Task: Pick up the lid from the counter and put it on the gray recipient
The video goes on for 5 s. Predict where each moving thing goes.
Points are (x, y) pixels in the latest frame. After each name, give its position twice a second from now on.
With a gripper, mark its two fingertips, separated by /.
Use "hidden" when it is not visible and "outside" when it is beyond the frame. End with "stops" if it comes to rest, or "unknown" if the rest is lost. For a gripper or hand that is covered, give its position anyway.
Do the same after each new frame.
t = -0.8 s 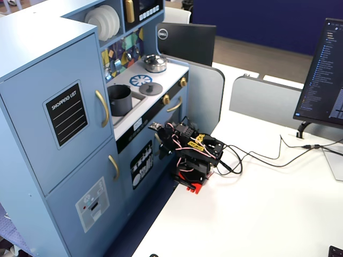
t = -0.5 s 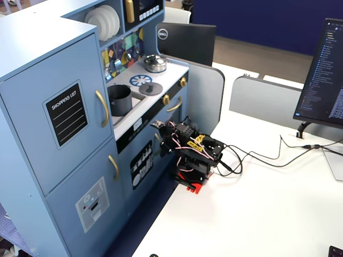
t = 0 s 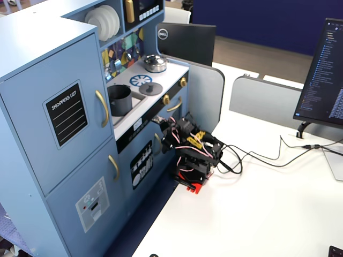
gray round lid: (151, 89) (151, 89) (151, 89) (151, 89) (151, 89) (151, 90) (151, 90) (151, 89) (141, 87) (128, 84) (121, 86)
black robot gripper: (163, 154)/(162, 152) (162, 116)/(160, 112) (154, 97)/(153, 94) (148, 91)/(149, 89) (146, 91)/(152, 90) (145, 91)/(156, 89) (146, 91)/(156, 85) (146, 89)/(151, 86) (136, 87)/(139, 84) (124, 84)/(126, 81) (117, 85)/(119, 82)

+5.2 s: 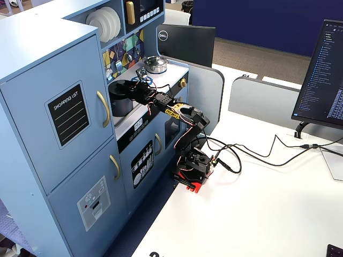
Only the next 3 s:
black robot gripper: (116, 87)/(118, 83) (114, 88)/(116, 85) (114, 93)/(116, 86) (129, 115)/(130, 109) (144, 138)/(145, 132) (157, 156)/(156, 151) (160, 157)/(159, 154)

